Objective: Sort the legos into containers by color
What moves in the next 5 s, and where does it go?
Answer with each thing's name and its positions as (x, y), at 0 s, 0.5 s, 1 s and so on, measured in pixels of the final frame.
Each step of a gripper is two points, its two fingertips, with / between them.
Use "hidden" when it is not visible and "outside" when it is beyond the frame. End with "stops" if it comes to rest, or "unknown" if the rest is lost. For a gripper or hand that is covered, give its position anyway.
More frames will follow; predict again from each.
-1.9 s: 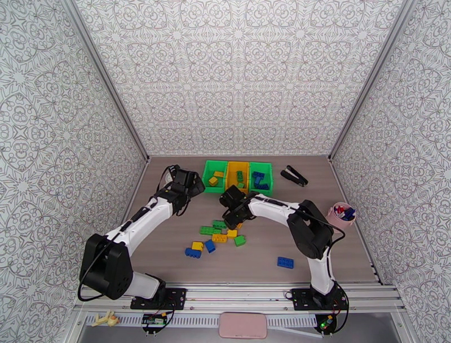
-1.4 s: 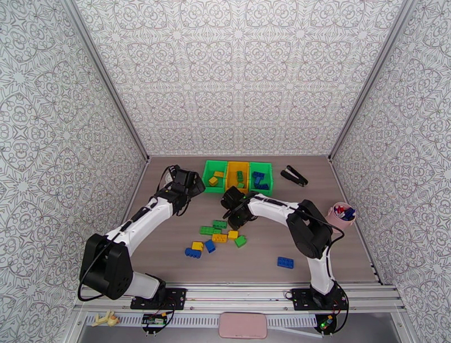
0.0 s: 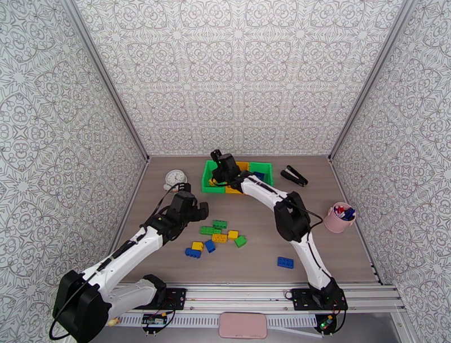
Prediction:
green rectangular lego brick: (220, 224) (220, 224) hidden hidden hidden hidden hidden hidden hidden (217, 177) (217, 177)
left gripper: (180, 205)/(204, 211) (180, 206)/(204, 212) (191, 211)/(214, 217) (201, 216)/(223, 222) (211, 222)/(233, 227) (213, 221)/(228, 225) (212, 208)/(228, 211) (210, 180)/(226, 183) (209, 175)/(224, 177) (202, 170)/(221, 171) (197, 169)/(219, 168)
right gripper: (214, 179)/(223, 176) (211, 178)/(227, 174) (224, 185)/(242, 181) (236, 192)/(257, 187) (249, 199)/(272, 193) (250, 199)/(275, 194) (251, 198)/(278, 193) (249, 200)/(276, 194) (248, 206)/(273, 196) (244, 213)/(265, 198) (240, 218)/(257, 199)

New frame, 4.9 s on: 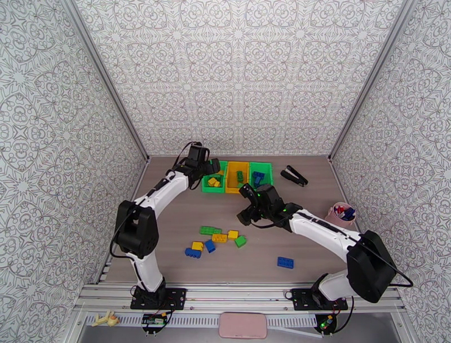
left gripper: (195, 168)/(218, 168) (204, 174)/(223, 169) (210, 177)/(222, 171) (212, 180)/(221, 174) (211, 180)/(219, 175) (210, 181)/(218, 176) (210, 180)/(218, 176) (213, 178)/(221, 174) (215, 177)/(224, 172) (219, 175)/(228, 171) (224, 175)/(237, 173)
right gripper: (240, 218)/(257, 200) (240, 216)/(259, 198) (243, 213)/(264, 198) (246, 211)/(269, 197) (248, 209)/(272, 196) (249, 207)/(275, 196) (250, 208)/(275, 196) (250, 209)/(276, 197) (251, 210)/(276, 198) (252, 210)/(278, 199) (253, 208)/(280, 199)

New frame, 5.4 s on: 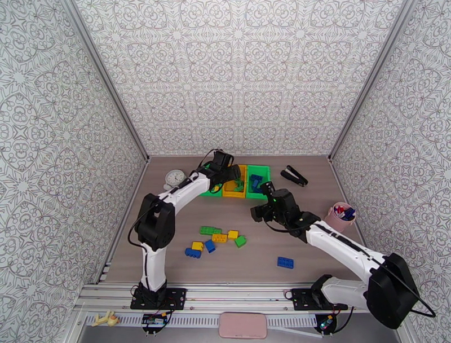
green square lego brick: (240, 241) hidden hidden hidden hidden hidden hidden (230, 178) (230, 178) (230, 178) hidden
left gripper: (217, 177)/(238, 176) (194, 181)/(216, 180) (180, 183)/(202, 182) (180, 186)/(204, 185) (179, 190)/(205, 190) (178, 196)/(205, 197) (177, 200)/(204, 201) (175, 203)/(203, 203) (174, 205)/(201, 204) stops
right gripper: (253, 210)/(278, 200) (238, 235)/(255, 222) (233, 247)/(241, 236) (239, 224)/(248, 216) (240, 198)/(249, 193) (233, 180)/(246, 177) (233, 195)/(247, 184) (242, 228)/(245, 204) (240, 243)/(235, 224) (233, 242)/(231, 228) (229, 214)/(230, 203)

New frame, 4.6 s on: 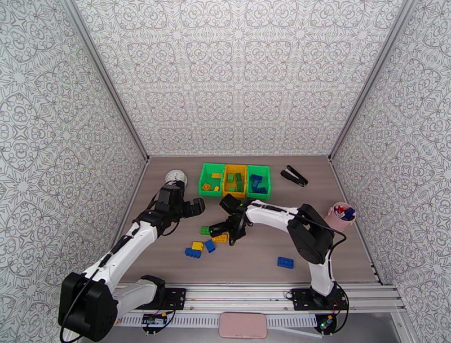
yellow square lego brick: hidden (228, 187) (219, 178) (212, 175) (212, 178) stops
left gripper: (173, 205)/(201, 204) (171, 207)/(201, 208) (169, 209)/(200, 210) (168, 211)/(198, 213) (171, 218)/(200, 220) (179, 229)/(203, 232) (185, 236)/(204, 239) (190, 242)/(204, 243) (190, 245)/(204, 246) (192, 246)/(203, 248) (194, 228)/(206, 230)
right gripper: (232, 242)/(230, 229) (229, 207)/(230, 196) (218, 184)/(223, 175) (211, 180)/(223, 172) (217, 188)/(235, 178) (227, 198)/(248, 183) (229, 201)/(252, 185) (230, 203)/(254, 186) (231, 201)/(254, 185) (232, 202)/(256, 186) (234, 200)/(259, 183)

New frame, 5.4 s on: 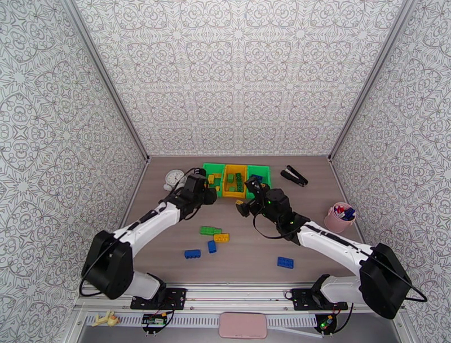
left gripper: (200, 193)/(212, 196) (206, 179)/(218, 180) (203, 172)/(222, 174) (203, 182)/(226, 190) (216, 200)/(234, 219) (230, 215)/(241, 244) (230, 216)/(239, 247) (230, 215)/(239, 247) (225, 211)/(240, 239) (213, 211)/(236, 231) (201, 220)/(229, 230)
right gripper: (237, 202)/(264, 186) (242, 202)/(270, 187) (254, 203)/(284, 192) (268, 219)/(299, 214) (274, 241)/(300, 239) (274, 258)/(295, 258) (276, 259)/(293, 260) (274, 243)/(290, 244) (266, 201)/(281, 201) (257, 176)/(272, 176) (253, 175)/(271, 175)

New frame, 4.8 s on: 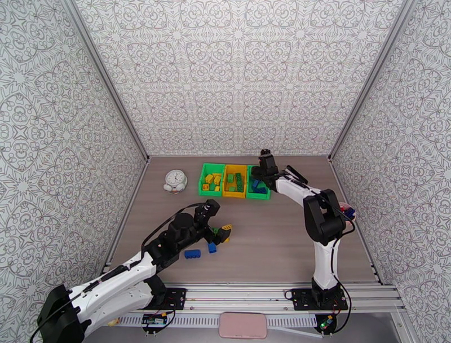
small blue lego brick: (212, 247) (212, 247) (212, 247) (212, 247) hidden hidden hidden hidden hidden hidden (261, 186)
left gripper: (202, 215)/(231, 227) (199, 227)/(225, 233) (203, 241)/(221, 244) (206, 247)/(217, 249) (217, 229)/(226, 230) (228, 205)/(237, 207) (240, 181)/(249, 183) (249, 178)/(258, 180) (230, 177)/(244, 178) (205, 176)/(225, 176) (185, 176)/(209, 174)
right gripper: (253, 175)/(268, 175) (254, 174)/(275, 174) (256, 181)/(280, 181) (259, 184)/(285, 183) (262, 189)/(290, 188) (266, 194)/(295, 193) (270, 199)/(301, 198) (272, 204)/(304, 202) (254, 222)/(277, 212) (231, 244)/(243, 222) (213, 262)/(216, 230)

